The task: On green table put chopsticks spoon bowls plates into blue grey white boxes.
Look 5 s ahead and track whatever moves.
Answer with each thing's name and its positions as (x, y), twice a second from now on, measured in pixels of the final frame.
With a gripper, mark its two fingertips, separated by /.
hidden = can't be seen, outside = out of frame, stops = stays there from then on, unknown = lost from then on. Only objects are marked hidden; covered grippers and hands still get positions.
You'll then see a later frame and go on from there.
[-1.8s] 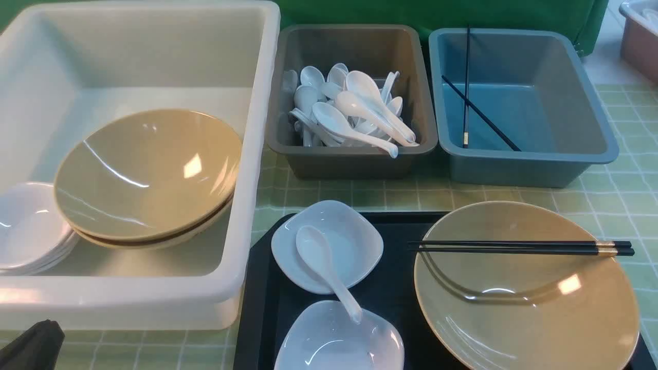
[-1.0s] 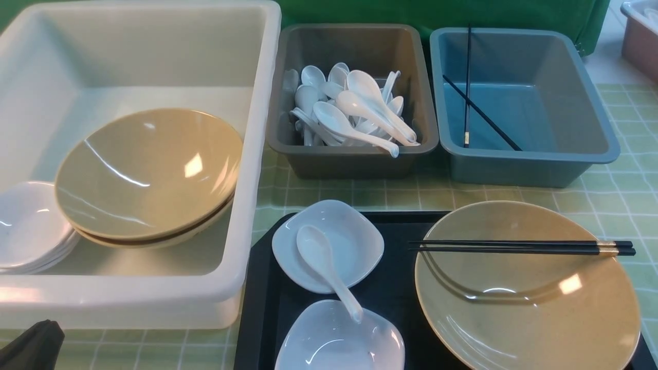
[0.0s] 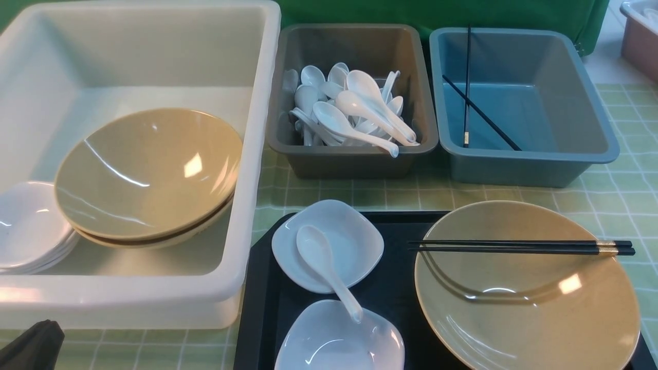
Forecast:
pair of black chopsticks: (522, 247) (522, 247) (522, 247) (522, 247) (522, 247) (522, 247) (522, 247) (529, 209) (535, 171) (542, 133) (522, 85)
robot's left gripper: (50, 331)/(50, 331) (25, 287)/(25, 287) outside outside (74, 177)/(74, 177) (225, 222)/(226, 222) (238, 244)/(238, 245) stops
robot's right gripper: outside outside outside outside outside (533, 222)/(550, 210) (520, 248)/(517, 204) (509, 248)/(506, 228) (512, 243)/(511, 233) (507, 99)/(513, 92) (510, 55)/(519, 52)

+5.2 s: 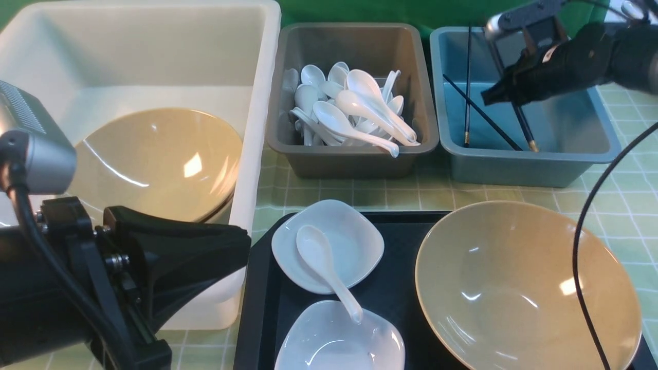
pair of black chopsticks: (513, 97) (502, 109) (490, 113) (490, 113) (490, 113) (490, 113) (490, 113) (490, 113) hidden hidden (490, 113)
white soup spoon: (326, 269) (326, 269) (326, 269) (326, 269) (326, 269) (326, 269) (326, 269) (326, 269) (326, 269) (326, 269) (322, 256)
robot's left gripper: (239, 248)/(239, 248) (238, 245)/(239, 245) (236, 229)/(236, 229) (300, 199)/(300, 199) (350, 175)/(379, 190) (390, 230)/(430, 245) (410, 254)/(446, 262) (365, 208)/(399, 224) (257, 258)/(258, 260) (188, 332)/(188, 332) (187, 336)/(187, 336)
robot's right gripper: (503, 82)/(510, 79) (495, 86)/(513, 81) (541, 44)/(567, 36) (570, 26)/(576, 23) (602, 190)/(604, 189) (593, 179)/(594, 177) (598, 187)/(600, 184) (590, 203)/(593, 200) (385, 258)/(400, 238) (317, 290)/(339, 267) (323, 304)/(343, 285)

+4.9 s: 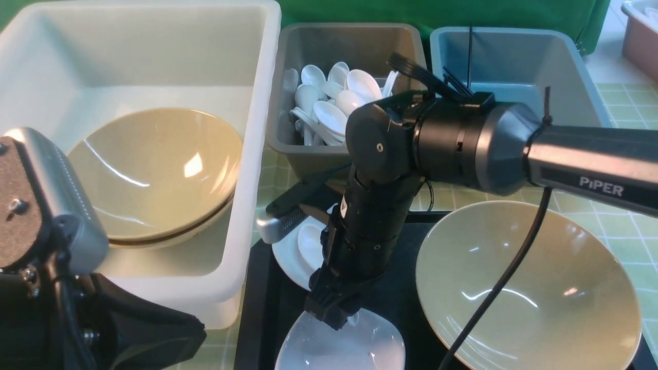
white soup spoon: (326, 269) (307, 205) (326, 143) (345, 81) stops
large tan bowl: (527, 292) (527, 292) (527, 292) (527, 292) (527, 292) (527, 292) (527, 293) (487, 272) (289, 142) (96, 49) (82, 105)
robot's left gripper: (187, 336)/(187, 336) (188, 335)/(188, 335) (199, 286)/(199, 286) (192, 257)/(194, 258) (296, 172)/(330, 185) (378, 209)/(420, 222) (430, 261)/(450, 269) (451, 217)/(452, 217) (231, 23)/(232, 23) outside outside
robot's right gripper: (320, 303)/(342, 281) (343, 234)/(351, 229) (364, 53)/(375, 52) (386, 83)/(422, 76) (532, 9)/outside (654, 232)/(657, 228) outside outside (626, 184)/(628, 181) (623, 161)/(625, 156) (598, 159)/(601, 154)

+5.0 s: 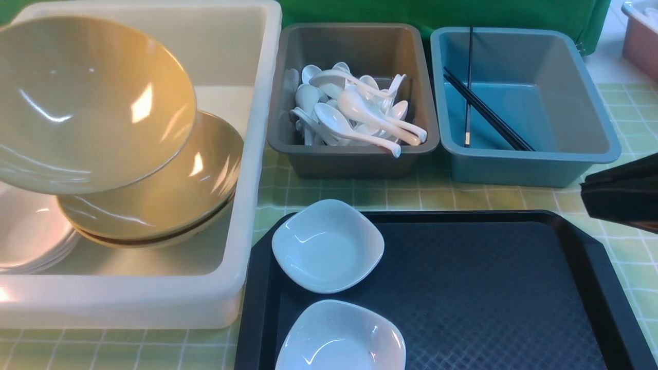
large tan bowl: (82, 105) (142, 129) (142, 151) (142, 164) stops
small white dish: (339, 349) (339, 349) (339, 349) (339, 349) (339, 349) (339, 349) (339, 349) (366, 352) (368, 292) (198, 140) (55, 116)
robot's left gripper: outside (69, 148)/(70, 147) (51, 177)/(83, 152) outside/(22, 100) (311, 136)/(311, 186) (380, 280)/(365, 314) (378, 317)/(366, 347) (381, 337)/(381, 340) (388, 277)/(388, 278) (200, 81)/(201, 81) outside
robot's right gripper: (598, 159)/(601, 154) (552, 165)/(554, 160) (552, 169)/(554, 164) (552, 184)/(554, 178) (551, 185)/(554, 178) (551, 186)/(554, 177) (551, 189)/(554, 179) (551, 193)/(555, 181) (551, 193)/(555, 182) (535, 167)/(538, 154) (533, 167)/(537, 151)

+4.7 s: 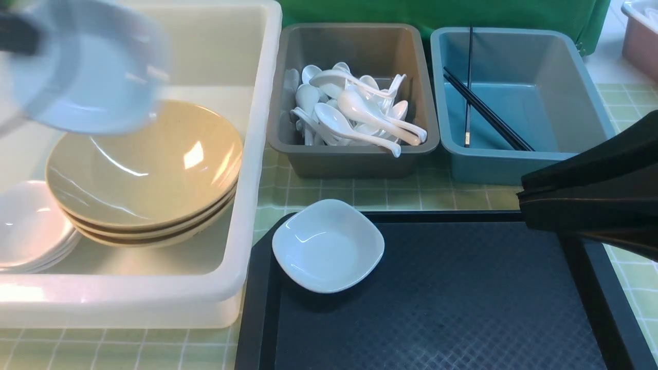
small white dish: (88, 66) (33, 149) (3, 204) (10, 217) (14, 222) hidden hidden hidden hidden hidden hidden
robot's left gripper: (38, 39)/(39, 40) outside outside outside outside (148, 109)/(193, 130) (312, 181)/(344, 203) (312, 174)/(336, 202) (303, 207)/(328, 230) (322, 210)/(328, 213) (328, 198)/(328, 198)
robot's right gripper: (534, 167)/(538, 152) (533, 166)/(537, 149) (533, 166)/(537, 148) (532, 165)/(536, 145) (531, 169)/(536, 149) (530, 170)/(535, 148) (529, 178)/(534, 154) (530, 200)/(533, 173) (530, 202)/(533, 173) (530, 198)/(533, 169) (529, 187)/(533, 157)

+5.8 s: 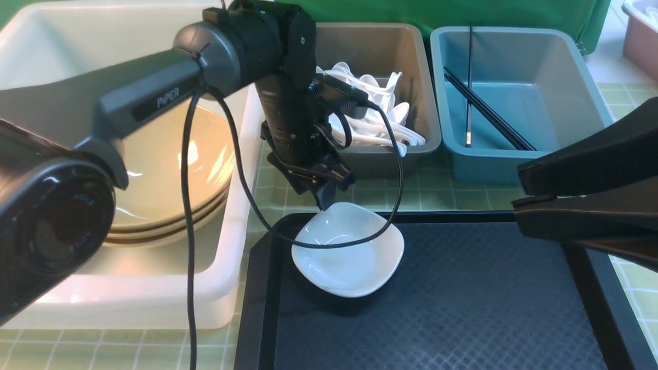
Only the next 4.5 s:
small white dish: (347, 250) (347, 250) (347, 250) (347, 247) (349, 247) (354, 256) (379, 271) (396, 269) (203, 194) (19, 116)
robot's left gripper: (309, 187)/(326, 201) (328, 160)/(352, 176) (351, 189)/(376, 202) (311, 214)/(334, 232) (308, 226)/(333, 245) (318, 228)/(344, 249) (346, 250)/(367, 263) (371, 243)/(372, 244) (248, 108)/(249, 108) outside
robot's right gripper: (529, 172)/(534, 142) (529, 172)/(534, 142) (529, 179)/(534, 148) (522, 175)/(528, 146) (517, 179)/(523, 149) (517, 180)/(523, 151) (518, 189)/(523, 159) (518, 194)/(522, 164) (519, 203)/(522, 172) (503, 227)/(504, 193)

